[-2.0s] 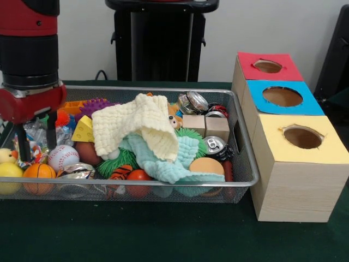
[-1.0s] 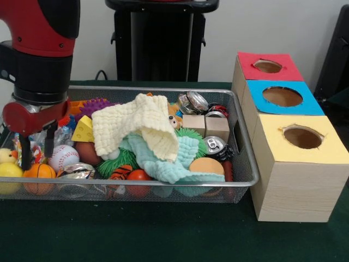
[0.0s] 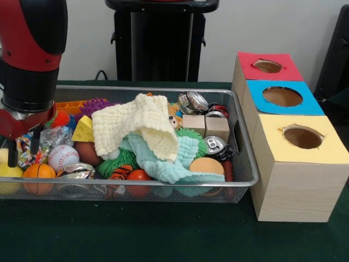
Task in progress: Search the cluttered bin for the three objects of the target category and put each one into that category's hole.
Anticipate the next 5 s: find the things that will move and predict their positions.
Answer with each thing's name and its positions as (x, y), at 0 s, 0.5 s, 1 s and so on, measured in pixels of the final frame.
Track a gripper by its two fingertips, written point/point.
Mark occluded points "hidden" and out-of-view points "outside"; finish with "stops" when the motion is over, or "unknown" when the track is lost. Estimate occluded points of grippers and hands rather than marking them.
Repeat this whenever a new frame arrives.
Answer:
crumpled multicolored paper: (30, 151) (30, 149) (30, 149) (32, 149) (35, 149) (34, 147) (35, 142) (47, 120) (72, 89) (121, 72) (166, 66)
gripper: (30, 156)/(15, 166) (26, 149)/(11, 160) (26, 146)/(12, 156) (31, 147)/(16, 158) (30, 152)/(28, 154) (31, 151)/(31, 151) (31, 144)/(31, 144) (40, 112)/(40, 112) (79, 83)/(79, 83) (128, 69)/(128, 69) (175, 62)/(175, 62)

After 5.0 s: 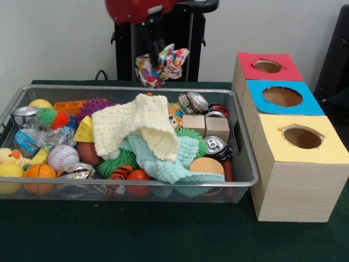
crumpled multicolored paper: (161, 66) (215, 64) (276, 64) (315, 64) (292, 72) (278, 82) (263, 90) (260, 96) (265, 96) (282, 93) (294, 100)
gripper: (168, 62)/(168, 62) (212, 61)/(212, 61) (290, 59)/(290, 59) (322, 59)/(322, 59) (291, 70)/(291, 70) (279, 79)/(279, 79) (263, 88)/(263, 88) (260, 93)/(260, 93) (265, 93)/(265, 93) (287, 89)/(287, 89) (299, 97)/(299, 97)

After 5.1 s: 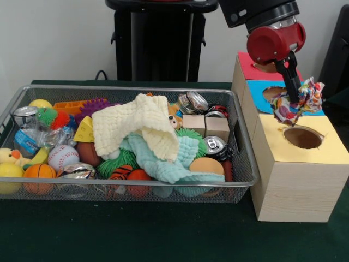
crumpled multicolored paper: (297, 102) (298, 112) (298, 118) (299, 122) (301, 125) (305, 127) (307, 128) (309, 126) (309, 125) (306, 124) (304, 126)
gripper: (299, 99)/(299, 99) (300, 109)/(300, 109) (300, 115)/(300, 115) (300, 119)/(300, 119) (303, 121)/(303, 121) (310, 124)/(310, 124) (311, 126)/(311, 126) (316, 122)/(310, 131) (316, 121)/(310, 130) (307, 121)/(301, 128) (301, 123)/(294, 129)

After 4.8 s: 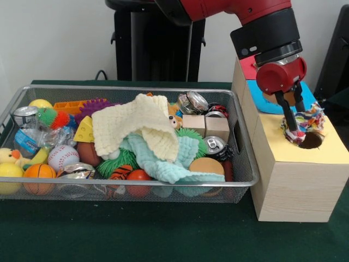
crumpled multicolored paper: (303, 123) (305, 129) (306, 132) stops
gripper: (304, 120)/(298, 127) (303, 126)/(297, 132) (308, 132)/(301, 138) (306, 140)/(300, 145) (305, 143)/(301, 146) (304, 143)/(301, 147) (303, 141)/(300, 148) (303, 140)/(300, 149) (304, 138)/(300, 149) stops

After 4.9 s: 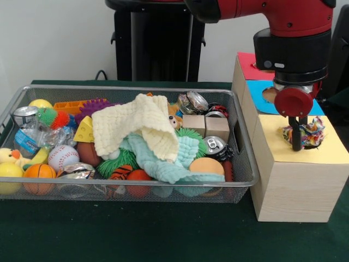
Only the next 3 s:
crumpled multicolored paper: (304, 133) (303, 132) (300, 123) (299, 122) hidden hidden hidden
gripper: (303, 136)/(299, 148) (298, 133)/(294, 145) (291, 123)/(286, 136) (278, 115)/(273, 127) (277, 114)/(271, 127) (275, 111)/(269, 123) (265, 95)/(258, 106)

